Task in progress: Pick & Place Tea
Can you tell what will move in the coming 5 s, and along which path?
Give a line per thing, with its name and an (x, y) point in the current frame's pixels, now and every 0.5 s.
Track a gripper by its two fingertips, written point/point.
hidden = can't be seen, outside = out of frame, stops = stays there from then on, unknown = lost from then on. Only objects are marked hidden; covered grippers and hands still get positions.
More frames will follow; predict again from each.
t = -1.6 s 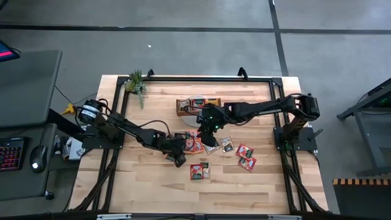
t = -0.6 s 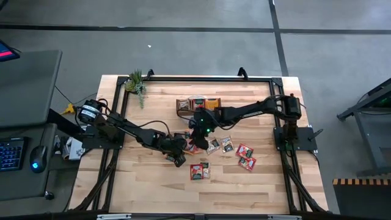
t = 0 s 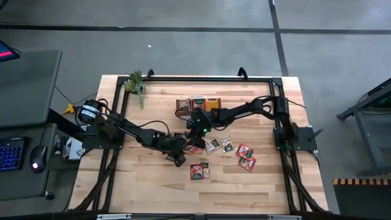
orange tea packet: (190, 144) (190, 144) (190, 144) (190, 142) (194, 128) (197, 115) (205, 101) (211, 97) (210, 100) stops
robot's left gripper: (184, 153)/(184, 153) (184, 153)/(184, 153) (184, 153)/(184, 153) (184, 153)/(184, 153) (184, 154)/(184, 154) (186, 153)/(186, 153) (190, 151)/(190, 151) (190, 149)/(190, 149) stops
robot's right gripper: (187, 145)/(187, 139) (187, 146)/(186, 140) (187, 144)/(187, 140) (187, 142)/(187, 142) (187, 135)/(187, 135) (194, 123)/(194, 123) (206, 99)/(206, 99) (215, 95)/(215, 95) (212, 97)/(212, 97) (214, 100)/(214, 100) (215, 101)/(215, 100)

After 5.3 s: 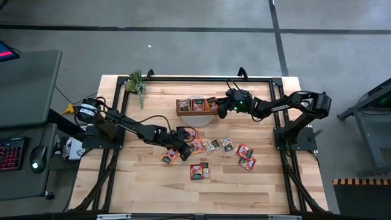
grey tea packet: (227, 145) (227, 145) (227, 145) (227, 145) (227, 145) (227, 145) (227, 145) (227, 145) hidden hidden (218, 143)
robot's right gripper: (214, 101)/(216, 100) (214, 97)/(217, 93) (224, 110)/(226, 106) (231, 130)/(234, 127) (232, 145)/(233, 140) (229, 151)/(228, 144) (226, 154)/(225, 148) (228, 152)/(227, 145) (227, 150)/(227, 147) (228, 148)/(228, 148) (224, 146)/(224, 146)

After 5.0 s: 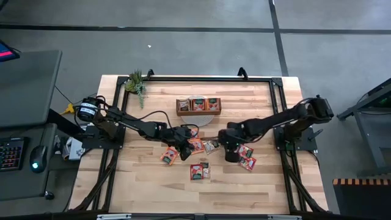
grey tea packet: (218, 143) (217, 143) (216, 142) (214, 142) (212, 138) (209, 135) (206, 133) (205, 133) (205, 133) (206, 126) (204, 110)
robot's left gripper: (194, 149)/(194, 149) (197, 147)/(197, 147) (203, 136)/(202, 142) (210, 130)/(209, 140) (209, 130)/(208, 140) (210, 129)/(210, 139) (210, 132)/(210, 137) (209, 134)/(209, 135) (209, 134)/(209, 134) (208, 130)/(208, 130) (206, 110)/(206, 110)
robot's right gripper: (224, 146)/(224, 146) (214, 148)/(214, 148) (218, 146)/(218, 146) (218, 144)/(218, 144) (214, 140)/(214, 140) (212, 136)/(212, 136) (211, 136)/(211, 136) (211, 136)/(211, 136) (210, 135)/(210, 135) (214, 132)/(214, 126) (232, 110)/(234, 102)

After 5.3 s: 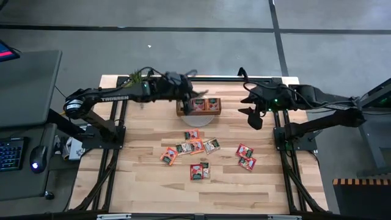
grey tea packet: (199, 95) (192, 82) (189, 90) (186, 97) (185, 102) stops
robot's left gripper: (199, 94)/(199, 94) (191, 82)/(191, 82) (188, 90)/(188, 90) (186, 95)/(186, 95) (184, 99)/(184, 99) (182, 98)/(185, 101) (182, 85)/(187, 89) (189, 99)/(191, 103) (194, 124)/(196, 130) (202, 137)/(203, 144) (207, 144)/(207, 144)
robot's right gripper: (238, 110)/(240, 103) (240, 114)/(242, 108) (241, 113)/(243, 106) (241, 111)/(243, 104) (241, 111)/(243, 104) (241, 110)/(243, 104) (240, 111)/(242, 105) (229, 124)/(229, 117) (221, 136)/(221, 130) (219, 137)/(220, 132) (222, 137)/(223, 132)

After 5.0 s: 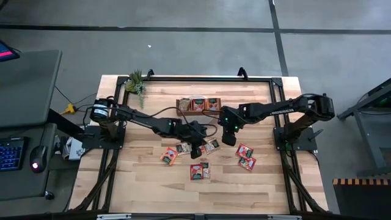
grey tea packet: (211, 146) (211, 146) (211, 146) (211, 146) (211, 146) (211, 146) (211, 146) (213, 144) (216, 142) (220, 140) (224, 134)
robot's left gripper: (207, 144)/(207, 144) (209, 147)/(209, 147) (209, 147)/(209, 147) (209, 150)/(209, 150) (207, 150)/(207, 150) (207, 149)/(207, 149) (206, 150)/(206, 150) (206, 151)/(206, 151) (209, 151)/(209, 152) (213, 142)/(215, 150) (212, 114)/(214, 121)
robot's right gripper: (222, 137)/(223, 132) (220, 137)/(222, 131) (217, 136)/(219, 131) (217, 136)/(220, 132) (218, 136)/(222, 134) (214, 142)/(217, 139) (211, 145)/(214, 142) (214, 145)/(214, 145) (214, 143)/(214, 143) (221, 139)/(221, 139) (228, 131)/(228, 131)

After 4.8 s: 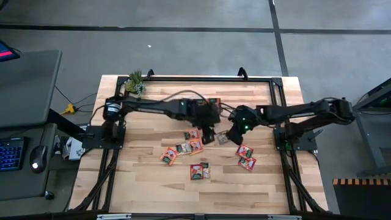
grey tea packet: (223, 137) (225, 129) (219, 119) (206, 107) (197, 103) (191, 103) hidden hidden hidden hidden hidden
robot's left gripper: (214, 127)/(216, 134) (206, 102)/(208, 109) (190, 99)/(193, 105) (175, 105)/(178, 111) (179, 104)/(181, 110) (187, 100)/(188, 105) (196, 101)/(197, 106) (196, 102)/(198, 107) (198, 96)/(199, 102) (195, 94)/(197, 101) (198, 97)/(200, 103)
robot's right gripper: (226, 135)/(226, 135) (228, 126)/(228, 126) (223, 118)/(223, 118) (211, 101)/(211, 101) (204, 104)/(204, 104) (200, 100)/(200, 100) stops

